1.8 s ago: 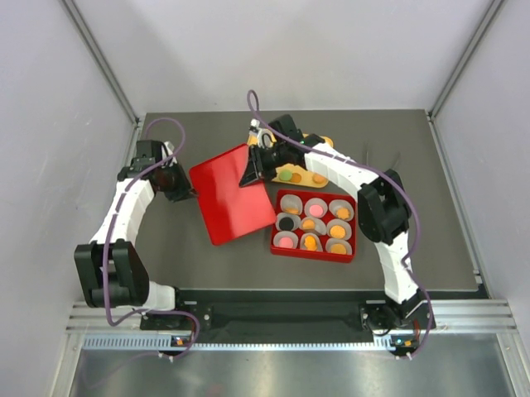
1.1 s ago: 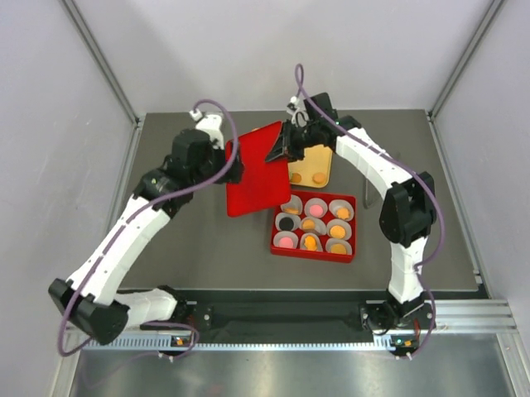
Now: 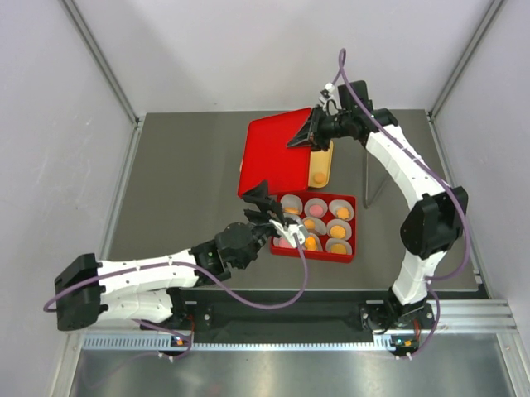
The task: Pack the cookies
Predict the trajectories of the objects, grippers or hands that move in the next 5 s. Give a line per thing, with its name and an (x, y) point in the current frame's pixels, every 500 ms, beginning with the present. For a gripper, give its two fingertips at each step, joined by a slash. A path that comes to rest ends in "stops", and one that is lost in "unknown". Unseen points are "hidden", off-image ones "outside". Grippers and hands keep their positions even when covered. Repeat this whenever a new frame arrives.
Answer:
red box lid: (276, 154) (276, 158) (276, 157) (282, 151) (287, 145) (297, 158) (313, 190) (317, 203) (319, 209) (320, 213) (320, 214)
robot's left gripper: (266, 181)/(280, 203) (273, 176)/(283, 194) (277, 170)/(283, 179) (285, 165)/(287, 167) (292, 149)/(294, 152) (287, 141)/(288, 141) (298, 177)/(299, 176) (304, 191)/(304, 190) (307, 199)/(308, 198) stops
robot's right gripper: (287, 147)/(288, 148) (287, 150)/(288, 151) (287, 153)/(288, 154) (288, 143)/(293, 148) (312, 101)/(331, 112) (340, 125)/(362, 135) (343, 170)/(365, 179) (344, 194)/(366, 203) (342, 206)/(365, 214) (341, 214)/(362, 222) (340, 215)/(359, 223)

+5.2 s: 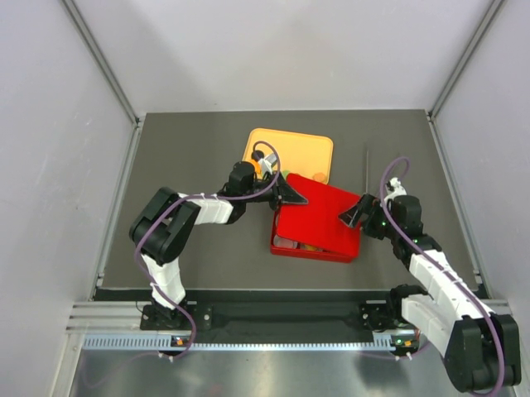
red box lid: (320, 215) (318, 216) (309, 215) (303, 214) (299, 213) (293, 213) (286, 212) (282, 211) (279, 212) stops
red box of cookies: (314, 226) (314, 226) (307, 224) (302, 222) (297, 221) (292, 219) (285, 218) (282, 218) stops
robot's left gripper: (307, 202)/(308, 201) (303, 204)/(305, 201) (292, 205)/(295, 201) (287, 205)/(290, 200) (282, 204)/(286, 198) (276, 204)/(279, 198) (267, 207)/(273, 200) (262, 207)/(266, 203) (254, 212)/(265, 203) (247, 213)/(257, 206) (237, 213)/(248, 205)
robot's right gripper: (340, 215)/(359, 223) (341, 217)/(357, 225) (342, 219)/(356, 225) (340, 219)/(355, 226) (333, 221)/(348, 226) (326, 220)/(342, 225) (321, 221)/(338, 225) (313, 219)/(330, 222) (305, 224)/(323, 226) (302, 223)/(319, 224) (301, 223)/(318, 224)

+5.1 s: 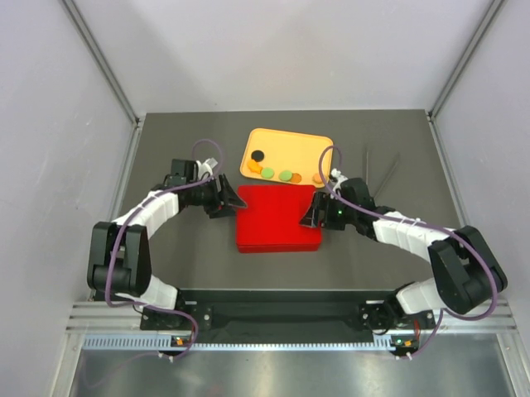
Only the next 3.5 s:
robot's left gripper: (235, 213)/(246, 205) (226, 217)/(241, 208) (229, 226)/(242, 218) (235, 225)/(239, 222) (236, 225)/(240, 222) (237, 225)/(241, 223) (227, 216)/(244, 208) (212, 182)/(233, 175)
robot's right gripper: (301, 222)/(318, 224) (299, 222)/(316, 223) (293, 224)/(313, 223) (292, 224)/(313, 222) (294, 223)/(314, 222) (302, 225)/(317, 226) (300, 200)/(323, 202) (327, 156)/(354, 159)

